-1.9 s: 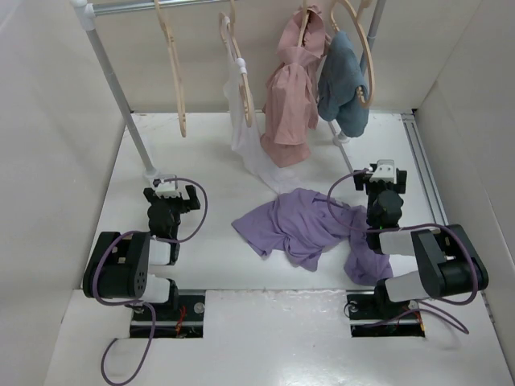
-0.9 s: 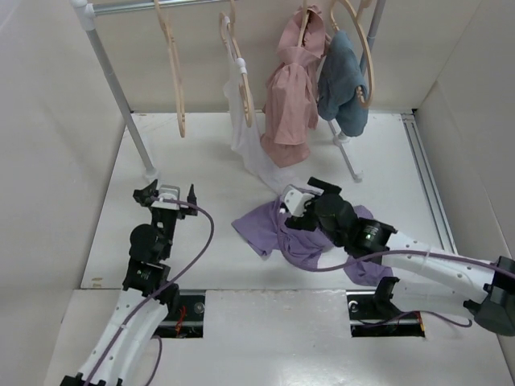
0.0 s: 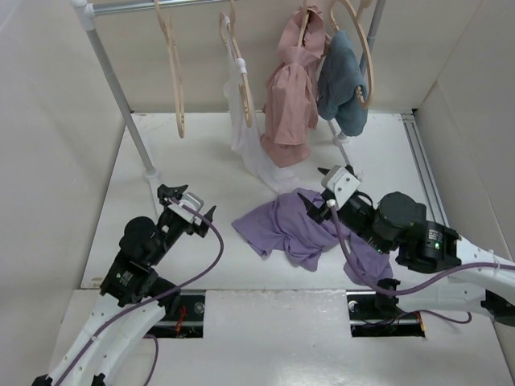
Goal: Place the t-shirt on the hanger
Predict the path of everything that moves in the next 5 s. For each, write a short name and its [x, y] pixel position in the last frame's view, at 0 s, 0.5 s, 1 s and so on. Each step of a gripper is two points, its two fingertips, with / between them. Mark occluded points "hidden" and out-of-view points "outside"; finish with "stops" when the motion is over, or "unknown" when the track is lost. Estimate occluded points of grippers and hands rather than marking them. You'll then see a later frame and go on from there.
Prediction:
beige plastic hanger: [174, 64] [174, 64] [174, 63] [173, 63] [172, 63] [171, 63] [195, 60] [188, 56] [165, 60] [164, 84] [163, 109]
robot's left gripper: [188, 185]/[214, 204] [196, 182]/[215, 199] [188, 152]/[213, 178] [150, 55]/[189, 66] [157, 68]/[197, 67] [151, 83]/[176, 81] [167, 93]/[180, 91] [155, 82]/[167, 81] [148, 85]/[155, 85] [146, 102]/[152, 103] [144, 132]/[150, 132]
robot's right gripper: [297, 189]/[317, 166] [280, 198]/[302, 170] [267, 164]/[292, 128] [255, 177]/[277, 141] [253, 182]/[274, 146] [258, 183]/[280, 147] [262, 184]/[284, 149] [261, 185]/[284, 150] [259, 185]/[281, 150] [256, 186]/[278, 150] [251, 184]/[272, 149]

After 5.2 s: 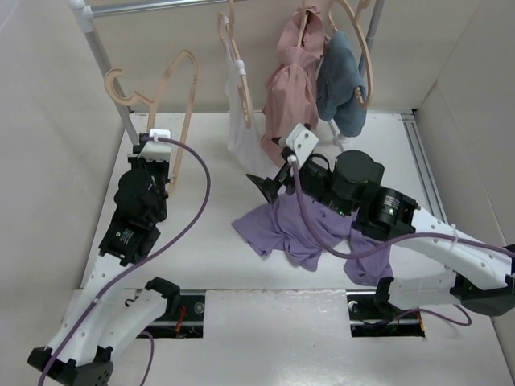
beige plastic hanger: [163, 117] [184, 146] [186, 156] [187, 160] [185, 152] [191, 149] [199, 148] [207, 148] [220, 156] [227, 177] [225, 203]
robot's left gripper: [145, 148]/[151, 148] [157, 175]/[163, 176] [160, 181]/[166, 182] [161, 181]/[166, 183] [159, 179]/[165, 180] [158, 177]/[164, 178] [164, 182]/[170, 183] [162, 183]/[198, 202] [170, 180]/[192, 199] [203, 181]/[204, 203] [208, 210]/[206, 214]
robot's right gripper: [247, 171]/[272, 138] [189, 141]/[213, 121] [162, 151]/[189, 139] [150, 147]/[176, 145] [163, 157]/[189, 158] [160, 153]/[185, 155] [155, 155]/[159, 156] [178, 167]/[181, 167] [200, 175]/[203, 174] [216, 208]/[218, 206] [212, 238]/[214, 236]

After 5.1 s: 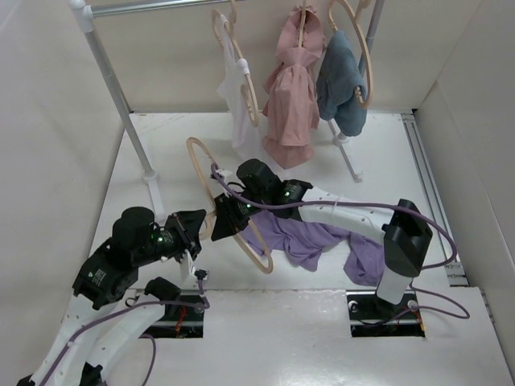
beige plastic hanger: [224, 209] [238, 220] [254, 228] [265, 224] [265, 225] [271, 219] [278, 220] [283, 223] [282, 224] [281, 224] [290, 228]
robot's left gripper: [206, 213]/[205, 214] [215, 218]/[214, 220] [230, 214]/[229, 216] [240, 205]/[239, 208] [242, 205]/[241, 207] [247, 196]/[244, 206] [257, 200]/[257, 203] [256, 207]/[256, 209] [256, 204]/[255, 206] [254, 204]/[254, 207] [261, 180]/[256, 217]
robot's right gripper: [212, 239]/[214, 237] [219, 249]/[233, 236] [242, 245]/[260, 220] [250, 235]/[267, 207] [250, 221]/[257, 209] [251, 218]/[258, 206] [264, 218]/[272, 207] [262, 217]/[278, 196] [257, 223]/[264, 205] [257, 214]/[258, 213] [265, 217]/[266, 216]

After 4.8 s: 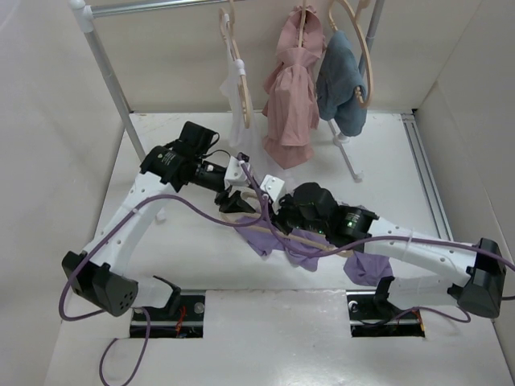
beige plastic hanger: [283, 226] [316, 233] [356, 240] [368, 235] [357, 233] [331, 232] [327, 227] [331, 229] [331, 230] [324, 233] [320, 225]
purple t-shirt: [315, 232] [315, 232] [315, 232] [316, 232] [307, 234] [270, 234] stops
robot's left gripper: [261, 190]/[256, 212] [240, 169]/[251, 205] [256, 203]/[264, 233] [262, 226]/[262, 236] [217, 226]/[217, 228] [203, 184]/[205, 209] [251, 189]/[264, 204] [244, 185]/[261, 195] [247, 192]/[252, 195] [250, 190]/[251, 191] [257, 189]/[258, 190]
robot's right gripper: [262, 217]/[262, 215] [291, 211]/[292, 210] [345, 215]/[347, 214] [361, 204]/[363, 204] [345, 203]/[346, 202] [314, 207]/[316, 206] [312, 205]/[313, 204] [317, 205]/[319, 204] [316, 207]/[318, 206] [304, 216]/[305, 214] [298, 209]/[299, 208]

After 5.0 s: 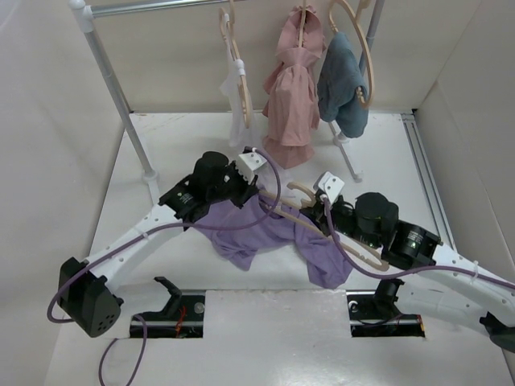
beige plastic hanger: [320, 225] [312, 224] [295, 220] [284, 222] [280, 222] [279, 221] [274, 221] [273, 221] [273, 221] [269, 223] [263, 234]
robot's left gripper: [257, 188]/[258, 190] [261, 188]/[262, 189] [258, 190]/[259, 192] [249, 202]/[257, 219] [234, 185]/[239, 210] [242, 190]/[240, 204] [243, 203]/[242, 207] [247, 208]/[247, 211] [249, 209]/[248, 211] [238, 202]/[238, 205] [236, 219]/[235, 221]
robot's right gripper: [299, 209]/[300, 207] [291, 210]/[292, 209] [275, 203]/[276, 202] [265, 204]/[266, 202] [258, 207]/[259, 205] [259, 206]/[260, 205] [255, 208]/[256, 207] [253, 210]/[254, 208] [254, 211]/[254, 209] [255, 211]/[269, 182] [272, 207]/[295, 187]

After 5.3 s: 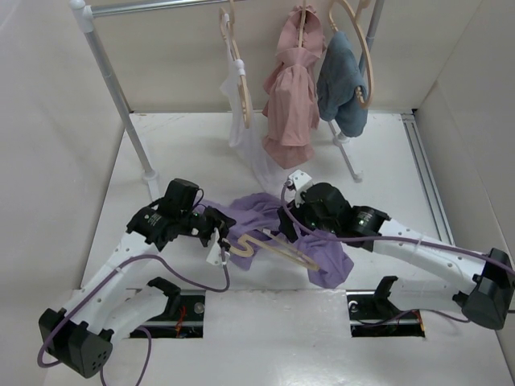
beige plastic hanger: [259, 241] [260, 240] [262, 238] [264, 215] [268, 209] [270, 210] [270, 210] [275, 206] [282, 201] [290, 196] [294, 193]
purple t-shirt: [278, 234] [278, 234] [278, 234] [278, 232] [278, 231] [277, 230] [277, 230] [280, 228] [284, 226] [289, 223] [294, 222]
robot's left gripper: [235, 223]/[234, 225] [235, 225]/[234, 227] [236, 222]/[234, 224] [228, 205]/[228, 208] [234, 206]/[233, 208] [248, 203]/[248, 206] [252, 209]/[252, 212] [253, 205]/[252, 208] [252, 197]/[252, 200] [234, 165]/[239, 182] [219, 145]/[235, 178]
robot's right gripper: [280, 227]/[298, 212] [279, 227]/[297, 216] [287, 223]/[287, 223] [330, 211]/[330, 211] [317, 201]/[317, 201] [291, 213]/[310, 195] [292, 216]/[303, 187] [274, 219]/[278, 196] [276, 205]/[276, 203] [288, 202]/[289, 200] [296, 198]/[297, 196]

